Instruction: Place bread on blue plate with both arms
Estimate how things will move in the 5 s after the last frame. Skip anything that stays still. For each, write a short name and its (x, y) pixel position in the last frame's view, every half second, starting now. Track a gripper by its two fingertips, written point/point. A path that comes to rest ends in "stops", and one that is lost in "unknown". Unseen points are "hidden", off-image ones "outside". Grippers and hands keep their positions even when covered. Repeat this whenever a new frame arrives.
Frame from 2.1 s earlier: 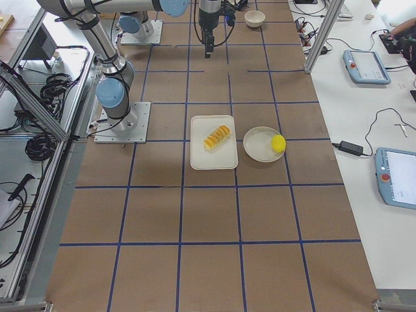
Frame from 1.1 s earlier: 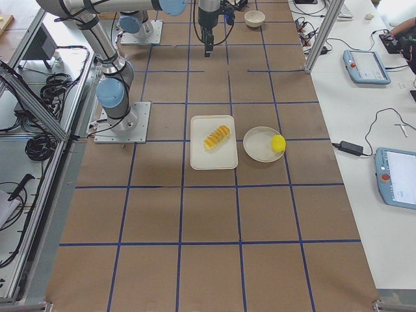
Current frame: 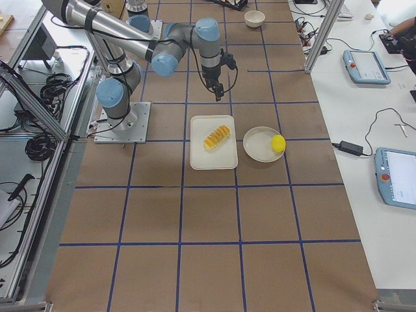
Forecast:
ridged yellow bread roll: (216, 137) (216, 137) (216, 137) (216, 137) (213, 129) (208, 110) (204, 87) (200, 58) (196, 45) (193, 44) (193, 45)
left gripper: (218, 101)/(216, 96) (222, 115)/(218, 110) (226, 130)/(220, 124) (225, 137)/(219, 131) (221, 129)/(216, 123) (218, 110)/(214, 105) (214, 87)/(211, 82) (208, 60)/(208, 55) (204, 47)/(204, 42) (201, 47)/(202, 41) (200, 47)/(201, 42)

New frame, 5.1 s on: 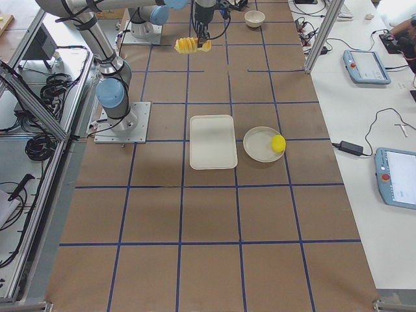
ridged yellow bread roll: (192, 45) (191, 45) (191, 46) (191, 46) (190, 46) (190, 46) (190, 46) (190, 46) (197, 48) (208, 52) (219, 58)
blue plate: hidden hidden hidden hidden hidden hidden hidden (226, 39) (227, 46) (231, 60) (232, 66)
left gripper: (200, 47)/(201, 42) (199, 48)/(200, 43) (199, 48)/(199, 43) (198, 49)/(199, 43) (198, 49)/(199, 44) (198, 49)/(199, 44) (198, 49)/(199, 44) (198, 49)/(199, 44) (204, 51)/(205, 46) (215, 54)/(215, 49) (226, 60)/(226, 55)
right gripper: outside outside outside outside outside outside outside (229, 29)/(231, 26) (231, 36)/(233, 33) (235, 48)/(236, 45) (238, 51)/(240, 48)

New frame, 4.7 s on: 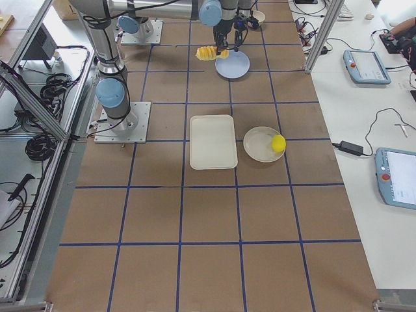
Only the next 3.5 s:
ridged yellow bread roll: (212, 53) (224, 61) (232, 66) (233, 68) stops
left gripper: (219, 55)/(219, 50) (230, 63)/(230, 58) (237, 67)/(237, 61) (240, 64)/(238, 59) (243, 61)/(238, 56) (233, 60)/(230, 55) (221, 59)/(220, 54) (211, 58)/(211, 53)
right gripper: (236, 52)/(237, 49) (239, 50)/(241, 47) (241, 47)/(244, 43) (243, 41)/(245, 37) (244, 35)/(247, 31) outside outside outside

